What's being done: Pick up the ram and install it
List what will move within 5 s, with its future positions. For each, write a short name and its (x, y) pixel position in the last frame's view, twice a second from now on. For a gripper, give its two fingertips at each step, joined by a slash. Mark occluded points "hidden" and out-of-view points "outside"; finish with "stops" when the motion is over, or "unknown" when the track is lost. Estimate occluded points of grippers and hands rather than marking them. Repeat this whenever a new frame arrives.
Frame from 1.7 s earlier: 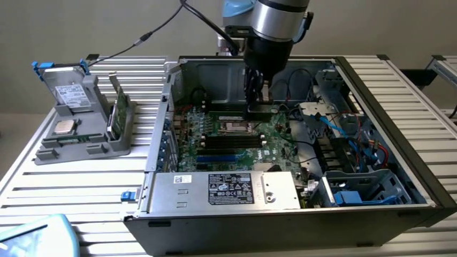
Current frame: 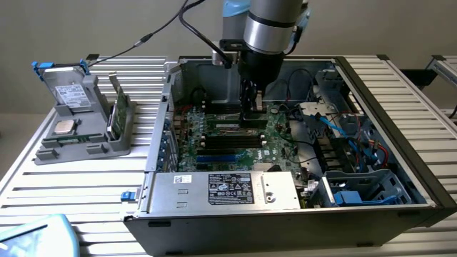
green RAM stick: (236, 124) (236, 126) (235, 129) (234, 131) (234, 132) (233, 134) stops
gripper: (244, 124)/(244, 125) (243, 126)/(243, 127) (242, 128)/(242, 129) (241, 129)/(242, 131) (241, 131)/(241, 132) (241, 133)/(241, 134) stops

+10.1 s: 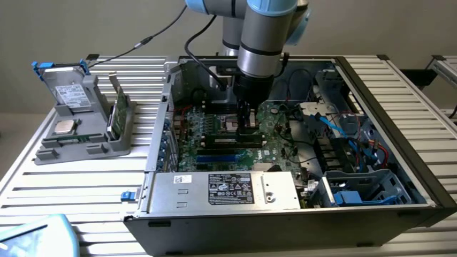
gripper: (240, 138)/(240, 139) (240, 138)/(240, 140) (240, 139)/(240, 140) (240, 139)/(240, 140) (240, 139)/(240, 140) (240, 138)/(241, 141) (239, 135)/(241, 143) (238, 132)/(241, 145) (236, 129)/(239, 142) (235, 128)/(238, 141) (235, 132)/(236, 138)

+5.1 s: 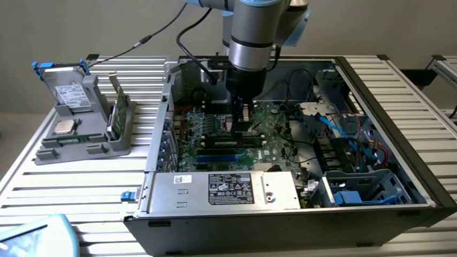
gripper: (235, 132)/(236, 138) (236, 135)/(236, 135) (236, 135)/(236, 135) (238, 135)/(238, 135) (242, 135)/(243, 136) (247, 135)/(247, 136) stops

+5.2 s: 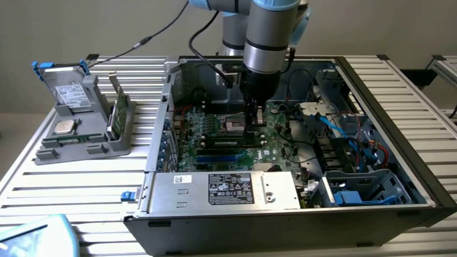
gripper: (248, 136)/(248, 137) (244, 135)/(244, 135) (239, 135)/(239, 135) (234, 135)/(234, 135) (230, 135)/(230, 135) stops

